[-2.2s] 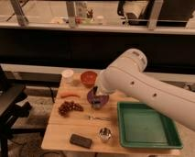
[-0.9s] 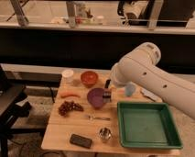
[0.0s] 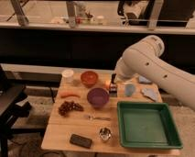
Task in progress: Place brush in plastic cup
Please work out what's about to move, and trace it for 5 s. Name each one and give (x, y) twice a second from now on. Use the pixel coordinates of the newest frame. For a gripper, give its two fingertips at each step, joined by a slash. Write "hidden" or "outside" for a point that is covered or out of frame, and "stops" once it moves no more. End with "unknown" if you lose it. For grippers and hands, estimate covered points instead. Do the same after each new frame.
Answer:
black-handled paint brush: (113, 87) (115, 83) (120, 79) (124, 78) (127, 78) (129, 77) (129, 77) (130, 77) (131, 79) (131, 80) (131, 81)
robot's right gripper: (115, 76)/(115, 75) (117, 72)/(117, 70) (122, 69)/(121, 67) (126, 66)/(126, 65) (131, 67)/(131, 66) (133, 66)/(133, 65) (134, 65)/(133, 64) (135, 65)/(135, 64) (135, 67)/(135, 66) (135, 68)/(135, 67) (135, 69)/(135, 68)

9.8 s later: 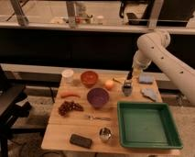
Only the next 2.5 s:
robot's right gripper: (133, 70)/(133, 69) (133, 70)/(133, 69) (134, 70)/(134, 68) (134, 69)/(134, 68) (134, 71)/(134, 67) (134, 77)/(133, 62)

